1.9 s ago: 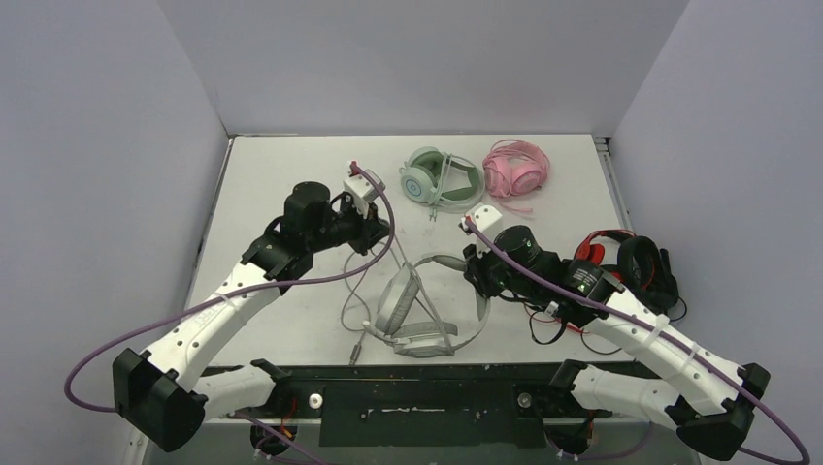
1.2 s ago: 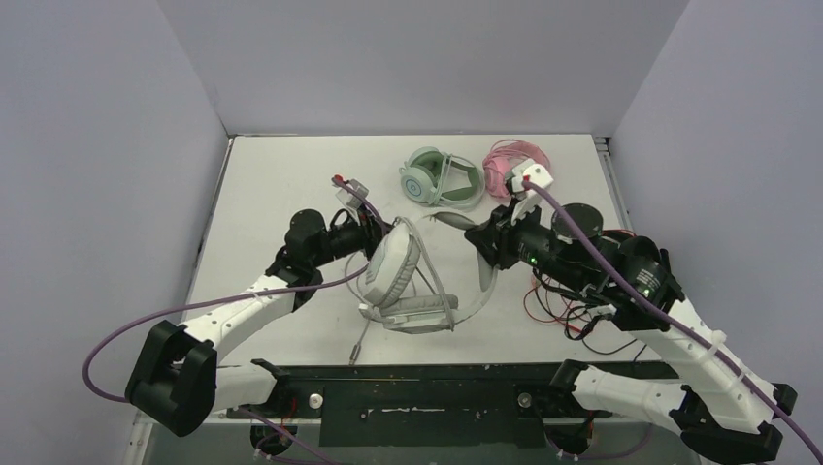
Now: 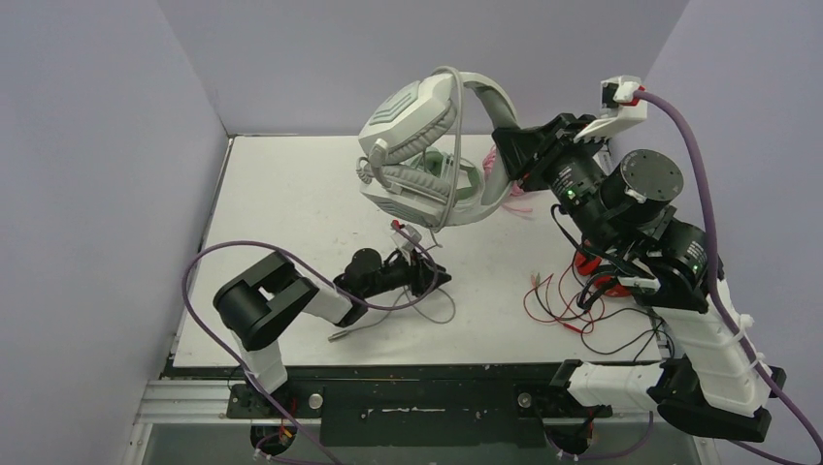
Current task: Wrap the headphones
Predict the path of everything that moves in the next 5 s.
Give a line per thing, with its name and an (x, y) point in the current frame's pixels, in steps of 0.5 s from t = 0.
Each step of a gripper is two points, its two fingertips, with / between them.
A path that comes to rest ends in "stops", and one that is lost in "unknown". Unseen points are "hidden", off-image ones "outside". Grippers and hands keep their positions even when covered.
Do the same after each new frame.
white headphones with cable: (435, 149) (445, 138) (445, 137) (439, 139) (462, 127) (490, 122) (506, 133) (496, 188) (452, 241) (431, 276) (426, 262)
robot's left gripper: (447, 269)/(451, 275) (436, 268)/(443, 276) (413, 251)/(436, 277) (437, 214)/(461, 241) (451, 230)/(452, 232) (443, 269)/(444, 271) (446, 296)/(447, 298) (425, 283)/(426, 286) (393, 221)/(394, 223) (394, 229)/(394, 231) (401, 224)/(402, 228)
robot's right gripper: (497, 131)/(505, 131) (513, 124)/(522, 125) (512, 124)/(521, 125) (506, 124)/(514, 125) (529, 121)/(537, 123) (565, 127)/(575, 131) (575, 128)/(583, 132) (554, 187)/(561, 189) (503, 228)/(510, 226) (477, 251)/(483, 248) (469, 253)/(475, 249)

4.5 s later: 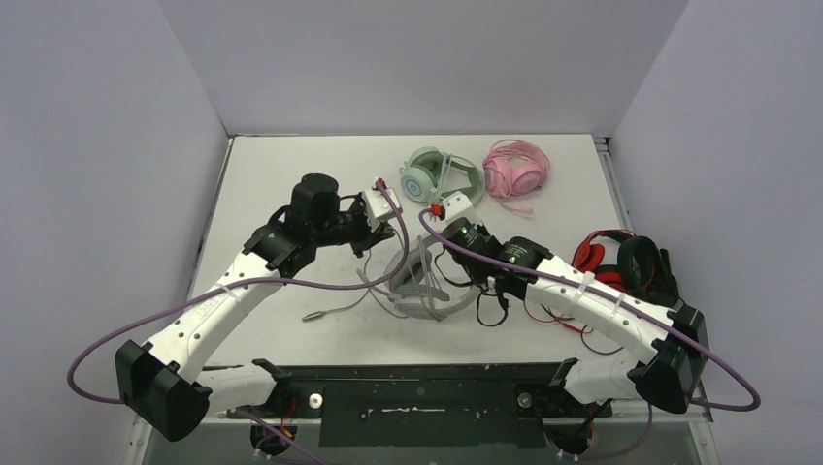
white headphones with cable: (430, 279) (426, 261) (422, 243) (418, 225) (436, 193) (454, 160) (460, 165) (456, 202) (453, 238) (457, 233) (459, 220)
robot's left gripper: (393, 230)/(394, 232) (401, 221)/(403, 226) (402, 214)/(406, 219) (416, 225)/(423, 234) (424, 229)/(428, 234) (435, 241)/(436, 242) (455, 269)/(456, 271) (437, 265)/(439, 269) (409, 233)/(413, 237) (402, 244)/(408, 249) (382, 277)/(401, 292)
robot's right gripper: (474, 253)/(480, 250) (468, 253)/(475, 249) (465, 238)/(472, 234) (472, 191)/(480, 188) (486, 168)/(494, 167) (526, 141)/(535, 143) (543, 135)/(551, 138) (530, 172)/(537, 173) (504, 216)/(512, 214) (508, 229)/(515, 227) (511, 202)/(519, 202)

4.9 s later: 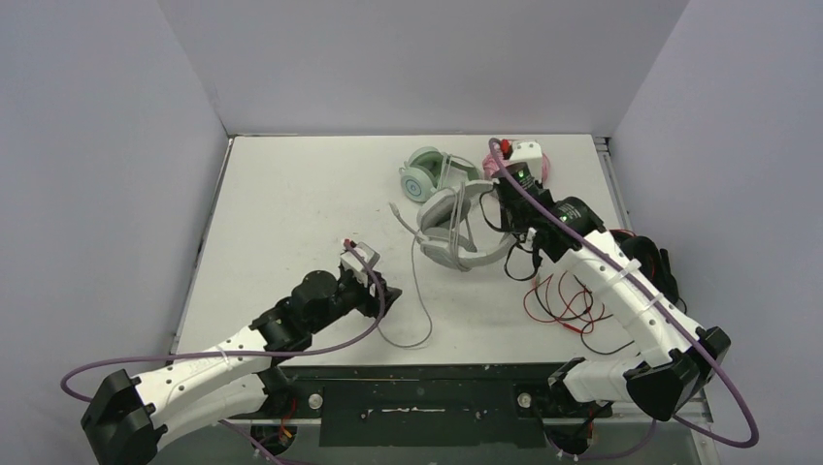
white headphones with cable: (460, 226) (450, 184) (447, 176) (447, 174) (452, 171) (469, 161) (490, 159) (489, 183) (484, 198) stops
robot's left gripper: (383, 274)/(401, 289) (390, 269)/(417, 290) (395, 259)/(423, 270) (418, 247)/(441, 255) (450, 237)/(456, 240) (455, 240)/(456, 240) (468, 261)/(469, 262) (478, 291)/(479, 293) (457, 288)/(459, 290) (466, 298)/(467, 300) (487, 295)/(488, 297)
robot's right gripper: (512, 211)/(520, 210) (508, 174)/(516, 175) (506, 169)/(514, 170) (506, 168)/(514, 169) (508, 168)/(516, 169) (530, 155)/(539, 158) (553, 156)/(562, 160) (552, 174)/(561, 178) (541, 205)/(549, 208) (535, 176)/(543, 181) (528, 196)/(535, 202)

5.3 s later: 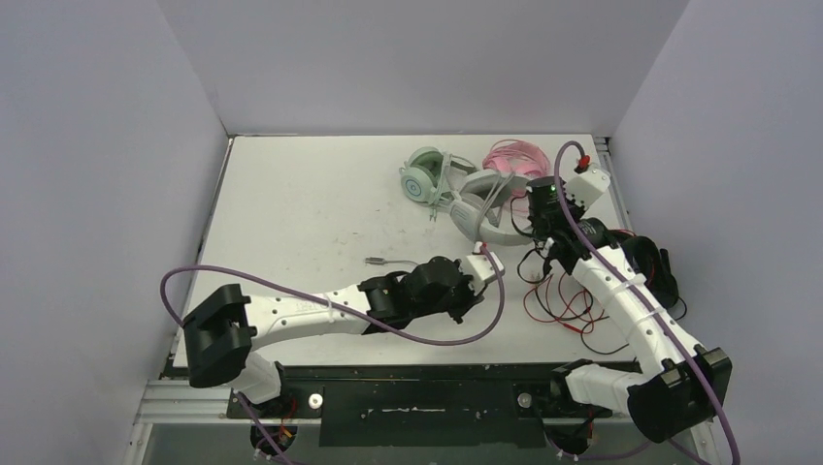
white headphones with cable: (491, 207) (485, 222) (478, 232) (472, 242) (469, 258) (470, 266) (471, 267) (471, 264) (471, 262) (472, 260) (476, 249)
robot's left gripper: (483, 297)/(484, 298) (449, 271)/(451, 273) (430, 237)/(432, 240) (426, 222)/(430, 226) (409, 202)/(415, 206) (411, 207)/(414, 209) (353, 221)/(373, 227) (365, 264)/(391, 281) (398, 251)/(416, 275) (425, 254)/(426, 255) (421, 248)/(422, 250)
robot's right gripper: (546, 211)/(554, 216) (536, 231)/(544, 234) (531, 232)/(539, 234) (522, 240)/(530, 242) (516, 245)/(523, 246) (514, 253)/(522, 253) (517, 252)/(525, 252) (518, 240)/(526, 240) (519, 242)/(527, 241) (519, 241)/(527, 240) (527, 235)/(535, 236)

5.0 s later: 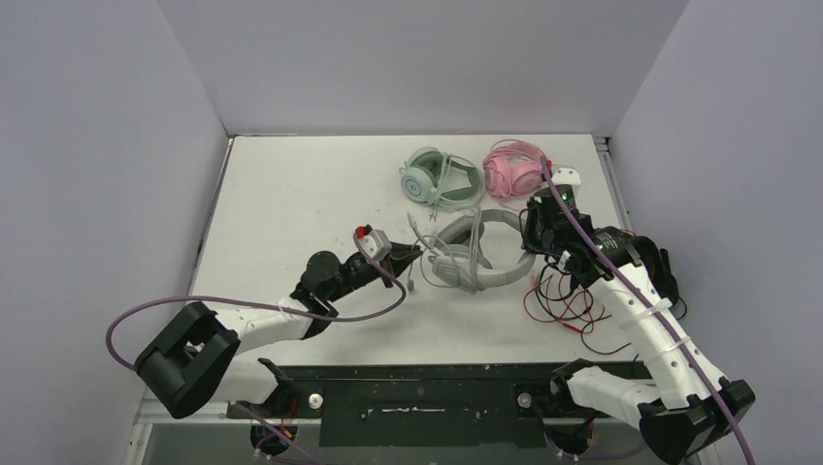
white headphones with cable: (477, 249) (463, 249) (476, 254) (492, 235) (508, 201) (524, 166) (517, 199) (494, 234) (464, 266) (442, 279) (434, 276)
robot's left gripper: (421, 247)/(422, 249) (404, 230)/(406, 232) (415, 207)/(416, 209) (395, 240)/(396, 242) (431, 326)/(431, 328) (476, 375)/(476, 377) (470, 331)/(470, 334) (424, 238)/(425, 241) (393, 179)/(394, 181) (393, 166)/(394, 168) (402, 179)/(403, 181)
robot's right gripper: (527, 235)/(535, 236) (510, 228)/(517, 228) (519, 238)/(527, 237) (544, 229)/(552, 230) (547, 184)/(553, 188) (570, 189)/(575, 195) (577, 215)/(584, 219) (542, 225)/(550, 226) (505, 250)/(513, 248) (491, 254)/(498, 252) (475, 246)/(482, 242)

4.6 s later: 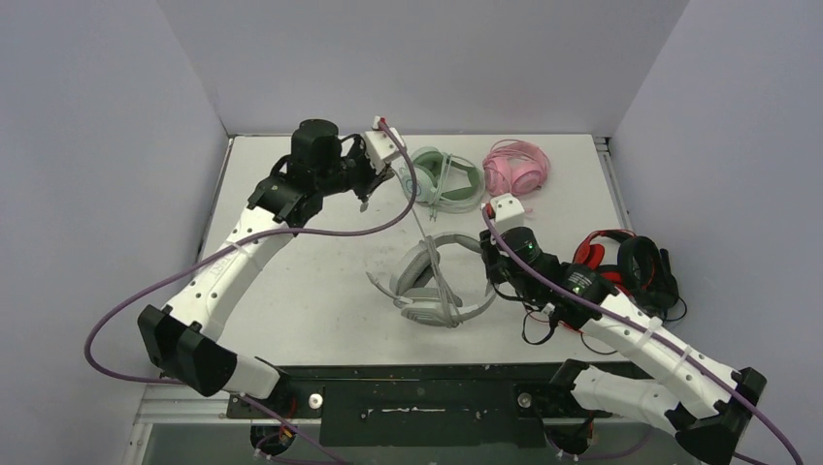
white headphones with cable: (437, 280) (432, 275) (422, 257) (423, 231) (425, 204) (429, 190) (431, 189) (456, 170) (460, 167) (434, 209) (384, 227)
robot's left gripper: (392, 170)/(393, 172) (406, 184)/(407, 186) (415, 197)/(416, 198) (403, 196)/(406, 200) (396, 198)/(404, 208) (408, 200)/(426, 224) (445, 210)/(448, 216) (447, 225)/(449, 227) (443, 231)/(444, 234) (428, 258)/(430, 259) (376, 261)/(378, 262)
robot's right gripper: (484, 256)/(491, 253) (474, 239)/(481, 236) (466, 223)/(473, 220) (451, 211)/(458, 209) (471, 182)/(478, 181) (484, 165)/(492, 164) (490, 163)/(498, 164) (522, 165)/(530, 168) (516, 180)/(523, 184) (486, 220)/(492, 223) (436, 233)/(442, 235)

